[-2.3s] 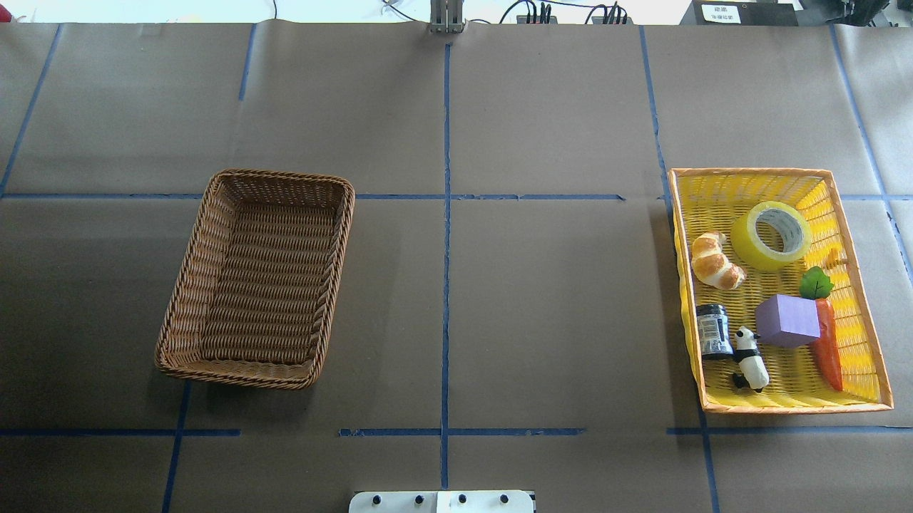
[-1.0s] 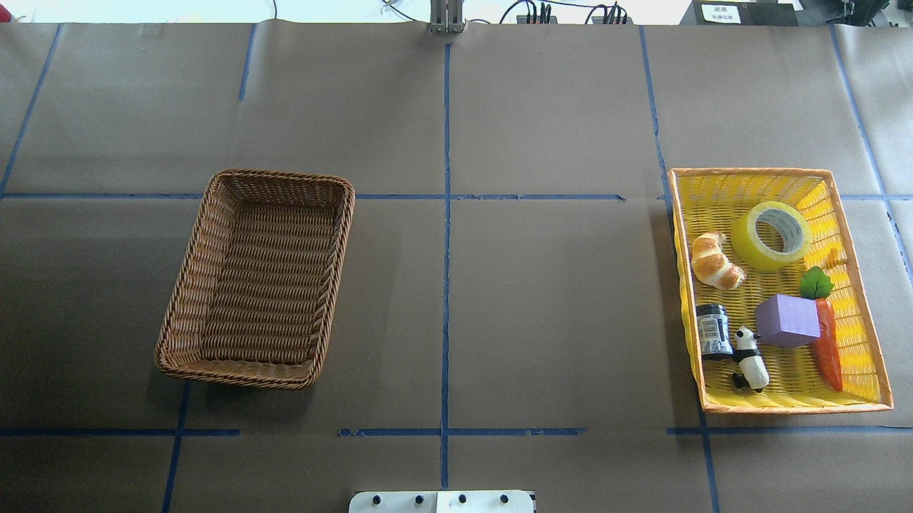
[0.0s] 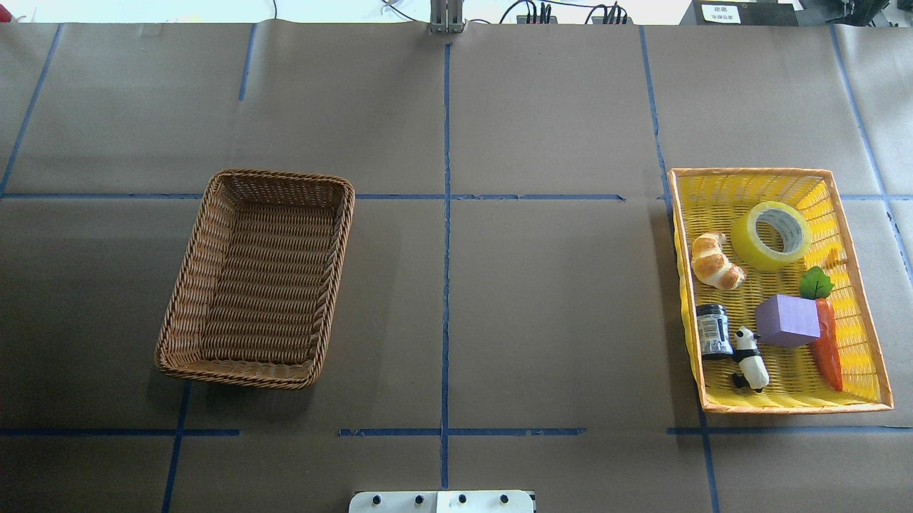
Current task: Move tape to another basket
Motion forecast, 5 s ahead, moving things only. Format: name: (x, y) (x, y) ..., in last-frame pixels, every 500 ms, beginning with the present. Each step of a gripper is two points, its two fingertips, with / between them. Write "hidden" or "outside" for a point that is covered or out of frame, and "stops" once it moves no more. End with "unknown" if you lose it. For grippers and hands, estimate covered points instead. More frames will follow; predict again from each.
yellow tape roll: (770, 235) (770, 235) (770, 235) (770, 235) (770, 235) (770, 235) (770, 235) (772, 233) (781, 223) (765, 191) (718, 150)
robot's right gripper: outside outside (902, 191)/outside (819, 192)/(869, 193) (787, 215)/(835, 214) (776, 228)/(823, 226) (769, 240)/(816, 237) (767, 246)/(810, 242) (786, 236)/(796, 236) (806, 196)/(816, 196) (728, 161)/(737, 164)

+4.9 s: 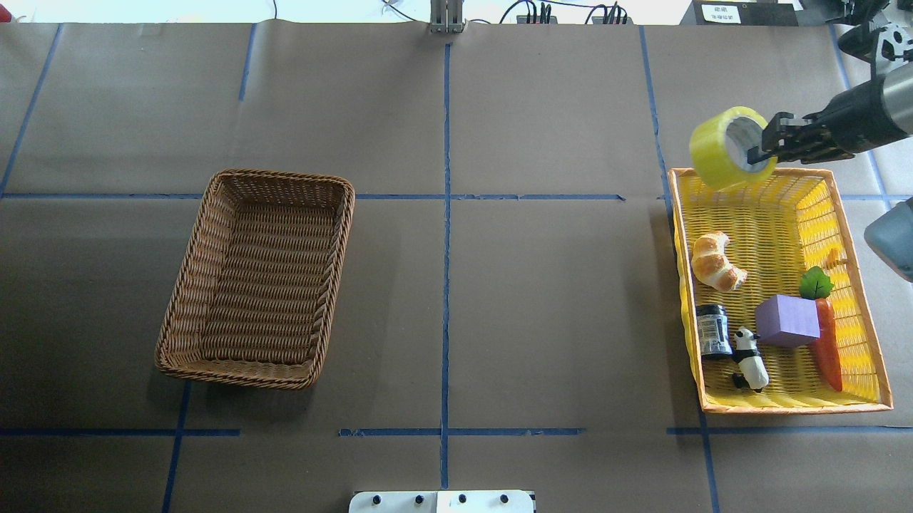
yellow tape roll: (733, 148) (613, 163) (557, 178) (512, 198) (468, 236) (430, 288) (417, 320) stops
robot's left gripper: outside outside (61, 172)/(99, 150) (188, 182)/(209, 141) (279, 212)/(267, 154) (348, 240)/(324, 171) (395, 286)/(375, 217) (401, 296)/(382, 227) (403, 300)/(384, 229) (403, 301)/(383, 229) (407, 292)/(394, 239)
robot's right gripper: (746, 161)/(755, 163) (619, 181)/(627, 187) (555, 193)/(560, 202) (512, 222)/(515, 231) (468, 256)/(470, 265) (435, 308)/(439, 317) (423, 343)/(427, 351) (421, 347)/(425, 355) stops

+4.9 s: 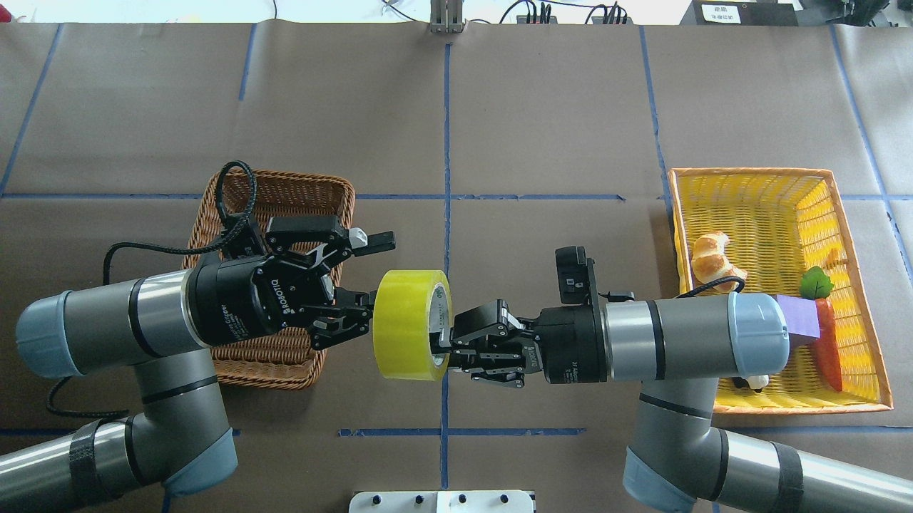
yellow tape roll: (412, 325) (420, 308) (417, 307) (379, 285) (343, 262) (331, 241) (319, 240) (290, 243) (262, 248) (260, 264) (268, 265)
robot's left gripper: (406, 295)/(390, 235) (408, 274)/(404, 257) (404, 276)/(400, 261) (355, 276)/(351, 261) (330, 231)/(327, 217) (331, 218)/(333, 207) (330, 219)/(337, 211) (309, 225)/(319, 220) (279, 239)/(289, 236) (279, 261)/(290, 259) (255, 263)/(300, 255)
robot's right gripper: (418, 346)/(426, 359) (419, 338)/(440, 376) (421, 337)/(443, 376) (426, 334)/(447, 373) (456, 284)/(476, 313) (510, 190)/(543, 209) (577, 155)/(624, 162) (680, 134)/(733, 130) (796, 118)/(853, 104) (858, 129)/outside outside

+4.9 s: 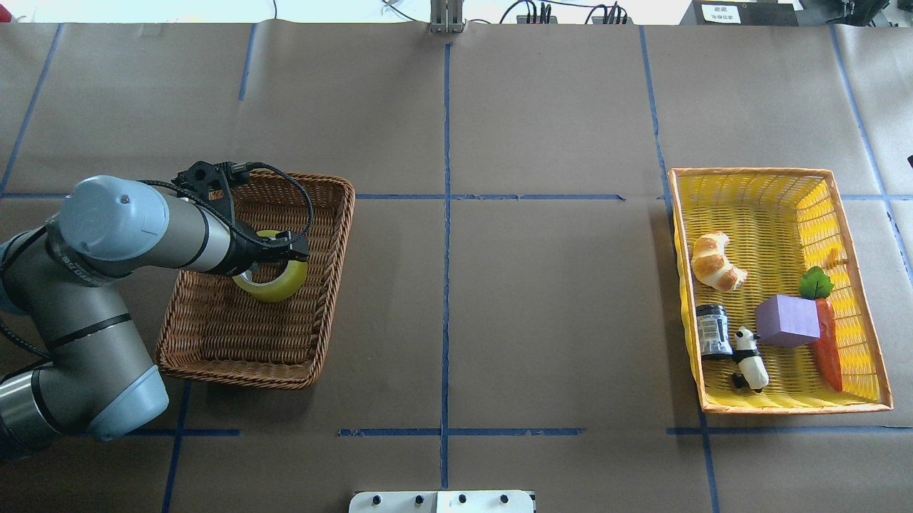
robot's left gripper: (259, 264)/(301, 256) (218, 247)/(275, 241) (103, 210)/(161, 210) outside outside outside outside stops

